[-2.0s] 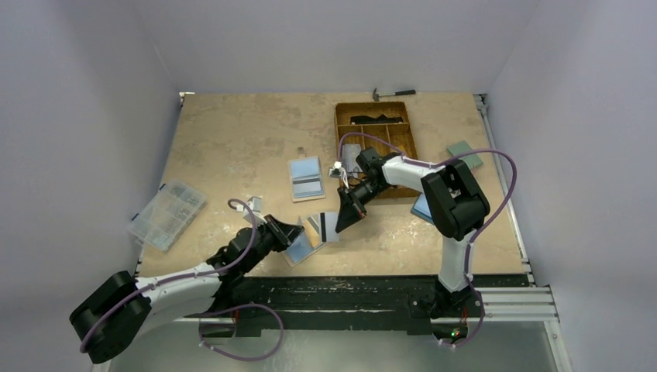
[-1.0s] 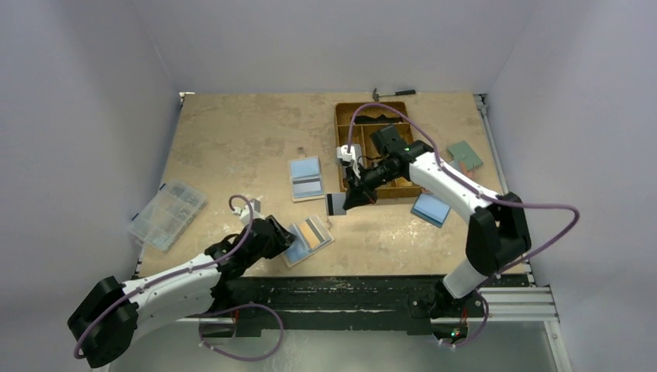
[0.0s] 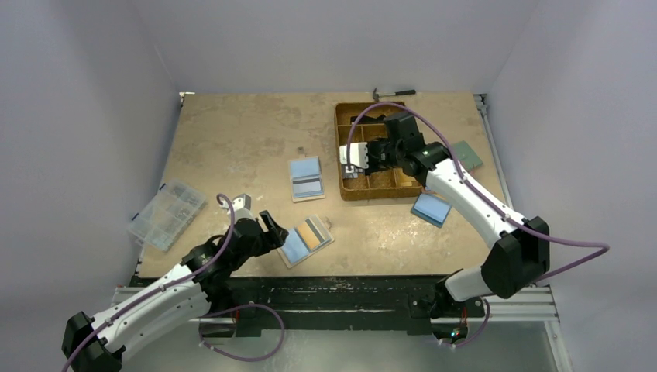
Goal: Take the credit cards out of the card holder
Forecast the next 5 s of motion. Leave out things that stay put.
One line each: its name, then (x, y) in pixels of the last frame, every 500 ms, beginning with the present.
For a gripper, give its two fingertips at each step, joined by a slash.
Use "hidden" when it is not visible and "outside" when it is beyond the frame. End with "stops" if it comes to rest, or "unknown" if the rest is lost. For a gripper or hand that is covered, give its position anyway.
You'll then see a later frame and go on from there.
robot's left gripper: (269, 239)/(286, 232) (269, 237)/(286, 230) (268, 236)/(285, 230) (268, 237)/(285, 230) (268, 236)/(285, 229) (268, 236)/(285, 229) (271, 232)/(289, 225) (284, 231)/(298, 225) (292, 233)/(304, 227) stops
robot's right gripper: (360, 156)/(360, 156) (362, 155)/(362, 155) (360, 152)/(360, 152) (360, 152)/(360, 152) (359, 151)/(358, 150) (363, 155)/(359, 149) (365, 153)/(362, 142) (347, 178)/(347, 165) (342, 218)/(341, 207) (322, 234)/(322, 234) (317, 233)/(317, 233)

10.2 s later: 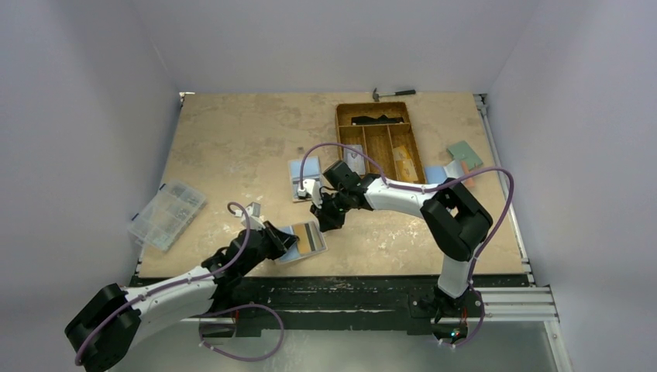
open card holder with blue sleeves: (301, 242) (302, 242) (308, 235) (312, 232) stops
gold credit card: (304, 238) (307, 240) (315, 238) (320, 236) (320, 236) (317, 234) (312, 232) (306, 227) (310, 223) (316, 227) (325, 231)
robot's left gripper: (297, 238)/(297, 238) (299, 239)/(299, 239) (311, 234)/(311, 234) (317, 235)/(317, 235) (317, 235)/(317, 235) (315, 233)/(315, 233) (308, 230)/(308, 230) (304, 224)/(304, 224) (305, 220)/(305, 220) (312, 224)/(312, 224) (322, 227)/(322, 227)
robot's right gripper: (320, 231)/(320, 231) (323, 239)/(323, 230) (333, 231)/(331, 213) (336, 239)/(334, 221) (335, 240)/(334, 236) (336, 242)/(335, 239) (335, 241)/(335, 238) (337, 243)/(336, 237) (338, 238)/(337, 227) (343, 226)/(340, 212) (342, 225)/(338, 211)

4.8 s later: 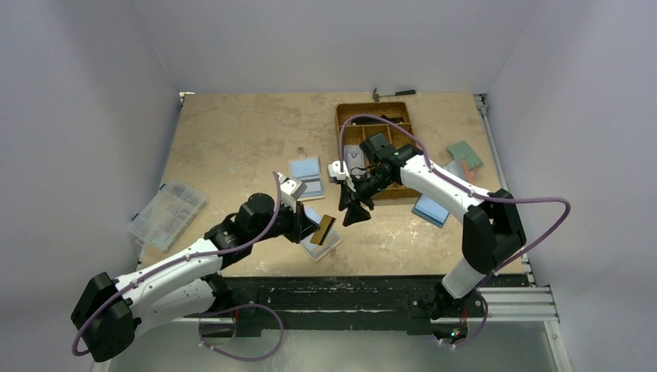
gold credit card: (323, 230) (330, 231) (332, 231) (370, 184) (395, 159) (400, 155) (403, 159) (404, 162) stops
robot's left gripper: (320, 227)/(320, 227) (327, 228)/(327, 228) (316, 216)/(329, 225) (293, 182)/(320, 195) (287, 178)/(314, 195) (282, 179)/(308, 195) (280, 177)/(307, 193) (279, 177)/(306, 192) (278, 177)/(305, 192) (278, 178)/(305, 193) (292, 182)/(316, 199)
robot's right gripper: (342, 225)/(338, 211) (339, 232)/(335, 223) (339, 231)/(339, 231) (379, 185)/(379, 185) (408, 157)/(408, 157) (414, 148)/(414, 148) (415, 148)/(415, 148) (414, 148)/(414, 148) (408, 156)/(409, 152) (406, 169)/(408, 162) (391, 179)/(398, 160)

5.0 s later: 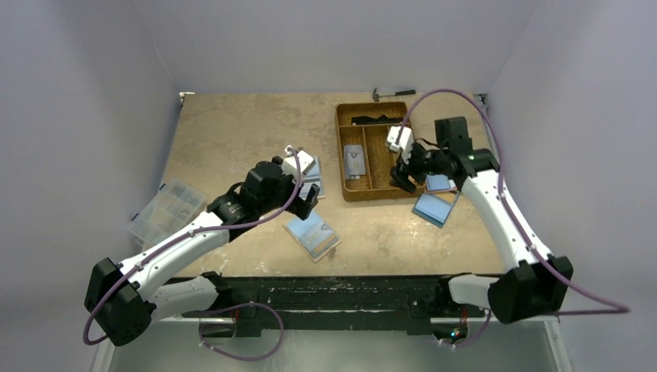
open card holder with blue sleeves: (313, 235) (313, 235) (313, 235) (313, 235) (313, 235) (312, 235) (308, 232) (304, 230) stops
robot's left gripper: (294, 183)/(317, 200) (299, 201)/(322, 209) (287, 222)/(310, 226) (302, 229)/(319, 236) (307, 233)/(323, 241) (310, 234)/(324, 242) (313, 233)/(315, 234) (303, 229)/(303, 229) (297, 226)/(310, 234) (296, 223)/(313, 233) (302, 228)/(310, 231)
robot's right gripper: (389, 183)/(396, 162) (381, 214)/(386, 188) stops

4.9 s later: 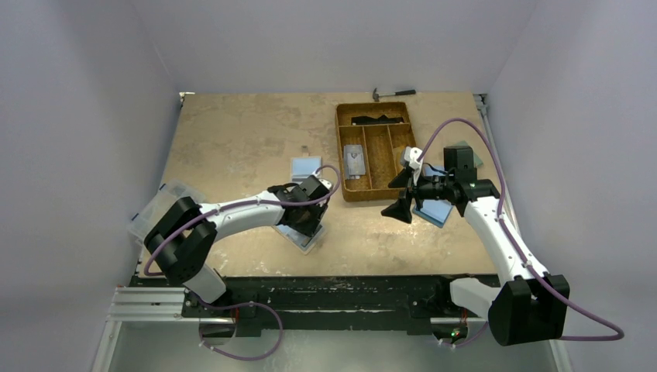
robot's left gripper: (302, 228)/(311, 232) (298, 225)/(298, 225) (297, 222)/(297, 222) (285, 228)/(297, 226) (278, 231)/(292, 227) (282, 238)/(295, 233) (286, 238)/(298, 234) (289, 242)/(300, 238) (289, 242)/(301, 239) (287, 242)/(301, 239) (283, 240)/(295, 238)
robot's right gripper: (381, 212)/(387, 187) (381, 213)/(387, 187) (381, 215)/(387, 189) (355, 228)/(355, 205) (308, 217)/(314, 206) (303, 224)/(309, 214) (304, 222)/(306, 219) (302, 224)/(305, 219) (303, 230)/(306, 221) stops

